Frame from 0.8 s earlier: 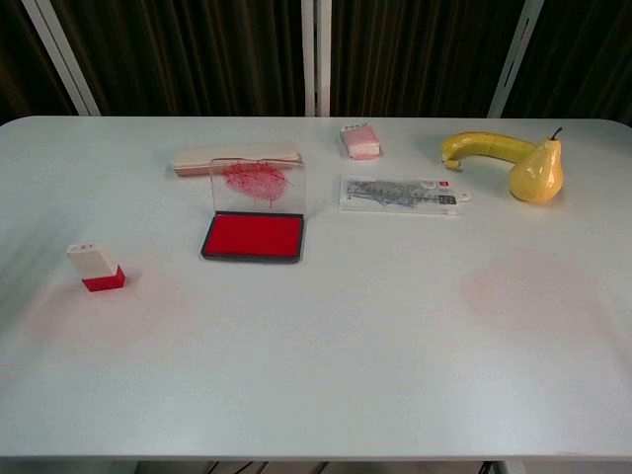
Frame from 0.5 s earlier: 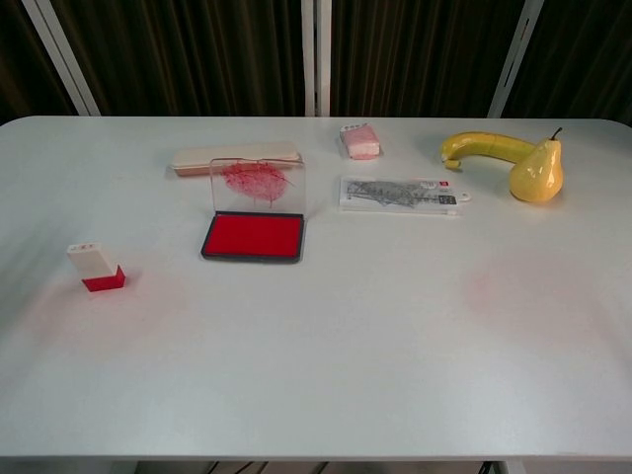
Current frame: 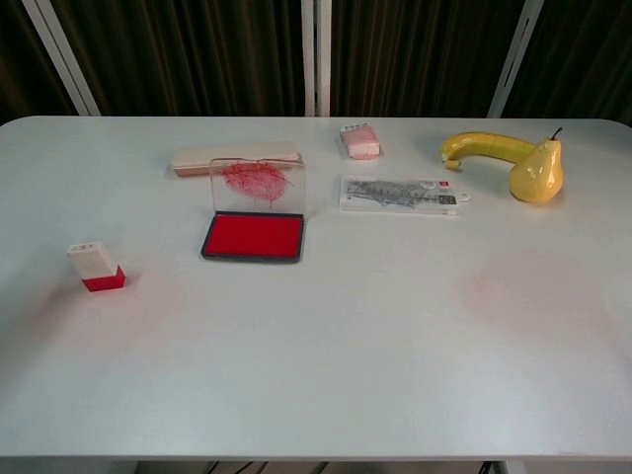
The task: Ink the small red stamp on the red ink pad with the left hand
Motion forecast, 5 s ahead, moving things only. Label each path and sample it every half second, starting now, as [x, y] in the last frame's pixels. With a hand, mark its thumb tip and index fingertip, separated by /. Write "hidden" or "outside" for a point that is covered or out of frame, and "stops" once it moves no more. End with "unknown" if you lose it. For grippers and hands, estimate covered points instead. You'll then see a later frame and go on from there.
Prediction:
small red and white stamp: [97, 268] [97, 268] [97, 268] [97, 268] [99, 268] [103, 265] [123, 240] [196, 212] [252, 210] [261, 217] [254, 213]
left robot hand: outside [14, 250]/[55, 177] [65, 274]/[98, 214] [89, 277]/[109, 237] [95, 274]/[105, 245] [100, 271]/[105, 248] [120, 245]/[122, 224] [193, 218]/[195, 194] [251, 215]/[254, 191] [262, 222]/[264, 198] [255, 219]/[257, 195]

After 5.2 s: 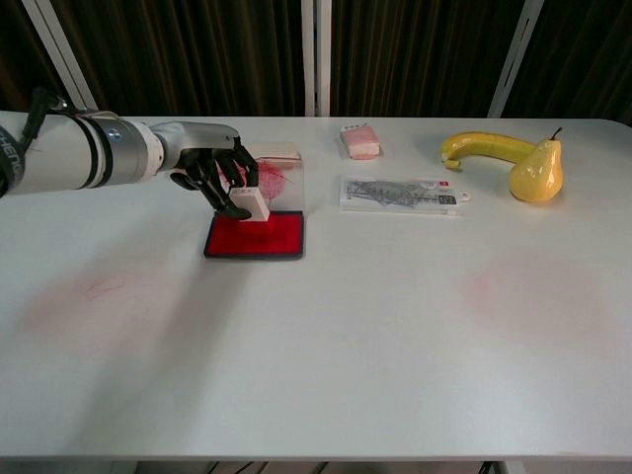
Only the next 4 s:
small red and white stamp: [250, 209] [151, 232] [114, 254] [107, 262] [112, 254] [115, 255] [113, 260] stops
left robot hand: [250, 215]/[253, 191] [148, 238]/[154, 213] [111, 260]/[116, 236] [104, 268]/[111, 244] [100, 256]/[119, 236] [92, 248]/[119, 233] [80, 240]/[111, 232] [72, 229]/[104, 223] outside

